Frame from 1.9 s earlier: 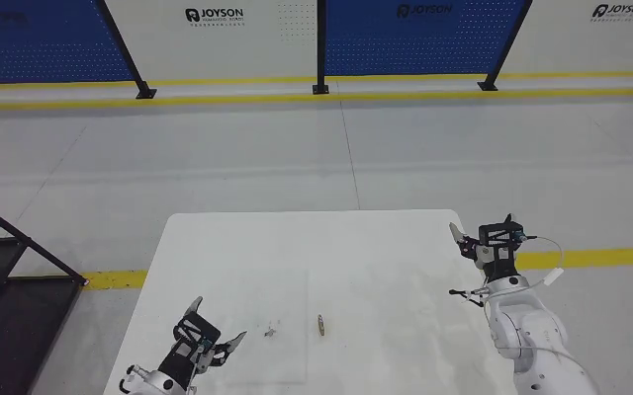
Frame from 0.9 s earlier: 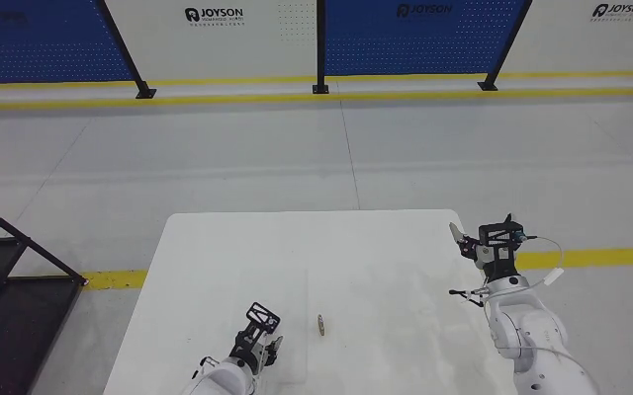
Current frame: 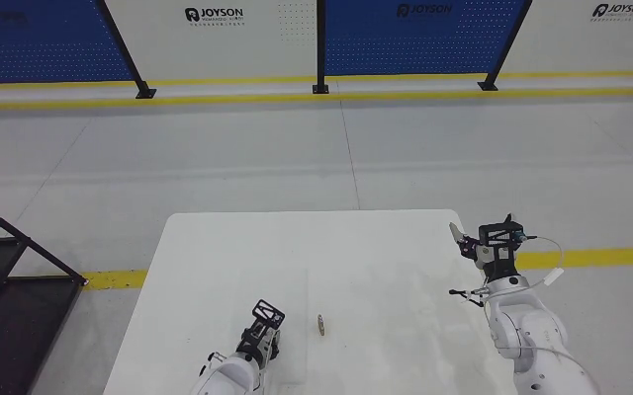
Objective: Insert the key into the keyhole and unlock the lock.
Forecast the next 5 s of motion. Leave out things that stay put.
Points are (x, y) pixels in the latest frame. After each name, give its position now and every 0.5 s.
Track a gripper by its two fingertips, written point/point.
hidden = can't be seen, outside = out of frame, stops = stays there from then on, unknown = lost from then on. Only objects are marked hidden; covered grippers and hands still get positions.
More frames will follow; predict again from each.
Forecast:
robot's left gripper: (262, 321)/(282, 335) (265, 322)/(278, 330) (268, 324)/(272, 326) (270, 324)/(270, 324) (254, 309)/(254, 310) (231, 311)/(232, 312) stops
robot's right gripper: (448, 226)/(512, 218) (448, 226)/(512, 218) (448, 226)/(512, 218) (448, 226)/(512, 218) (448, 226)/(512, 218) (375, 312)/(423, 276) (312, 377)/(348, 326) (301, 347)/(341, 311) (308, 332)/(325, 317) (313, 321)/(314, 319) (316, 316)/(318, 315)

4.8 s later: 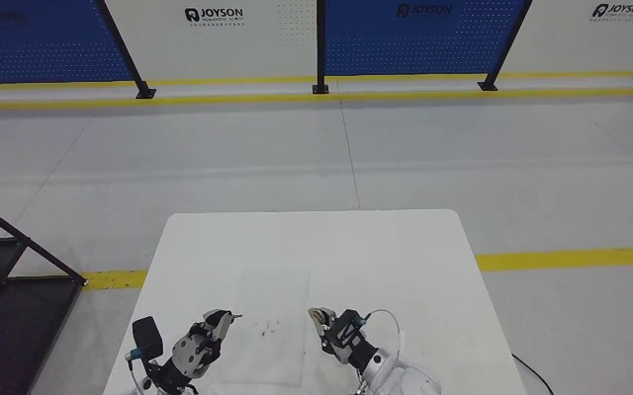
small silver key: (234, 316) (234, 316) (237, 307) (259, 301) (270, 302) (283, 300) (296, 299) (301, 301) (293, 307) (298, 300) (299, 297)
brass padlock: (320, 317) (323, 318) (321, 308) (325, 306) (325, 309) (326, 306) stops
robot's left gripper: (231, 311)/(232, 312) (231, 311)/(232, 312) (226, 304)/(227, 304) (255, 295)/(255, 295) (258, 294)/(258, 294) (284, 298)/(284, 299) (292, 293)/(292, 294) (285, 294)/(284, 294) (284, 300)/(284, 301) (288, 294)/(288, 295) (295, 290)/(295, 291)
robot's right gripper: (313, 315)/(315, 313) (316, 316)/(318, 315) (313, 305)/(314, 304) (321, 307)/(321, 305) (319, 307)/(319, 304) (322, 299)/(322, 297) stops

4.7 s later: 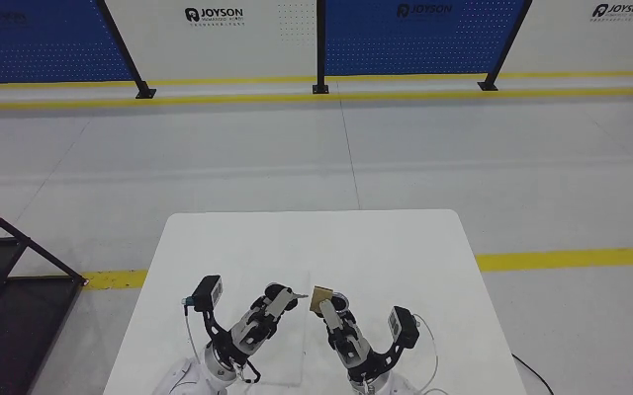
robot's left gripper: (290, 289)/(290, 290) (294, 291)/(294, 292) (294, 291)/(294, 292) (299, 291)/(299, 291) (301, 290)/(301, 291) (293, 281)/(293, 312) (294, 289)/(294, 302) (297, 293)/(297, 298) (299, 297)/(299, 297) (298, 302)/(298, 302) (302, 307)/(302, 308)

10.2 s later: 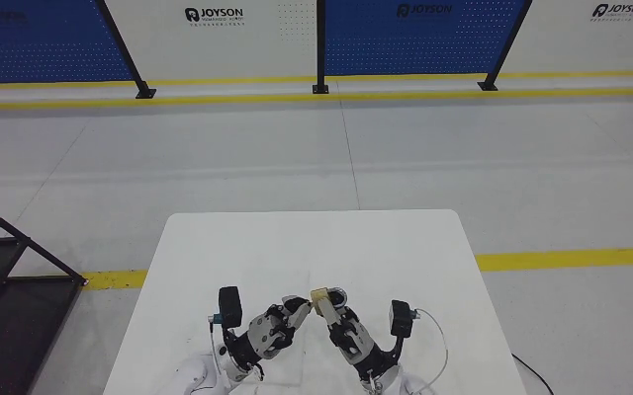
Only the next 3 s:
small silver key: (313, 304) (314, 305) (313, 303) (304, 309) (282, 328) (269, 337) (270, 334)
brass padlock: (326, 300) (326, 299) (327, 299) (318, 306) (293, 323) (278, 332) (277, 329)
robot's left gripper: (310, 302)/(310, 303) (312, 305)/(313, 305) (309, 302)/(309, 303) (308, 301)/(308, 301) (248, 279)/(277, 323) (185, 284)/(223, 325) (195, 282)/(234, 323)
robot's right gripper: (319, 299)/(319, 298) (319, 298)/(319, 297) (319, 297)/(319, 296) (318, 298)/(319, 297) (311, 293)/(312, 293) (266, 339)/(268, 338) (253, 346)/(284, 322)

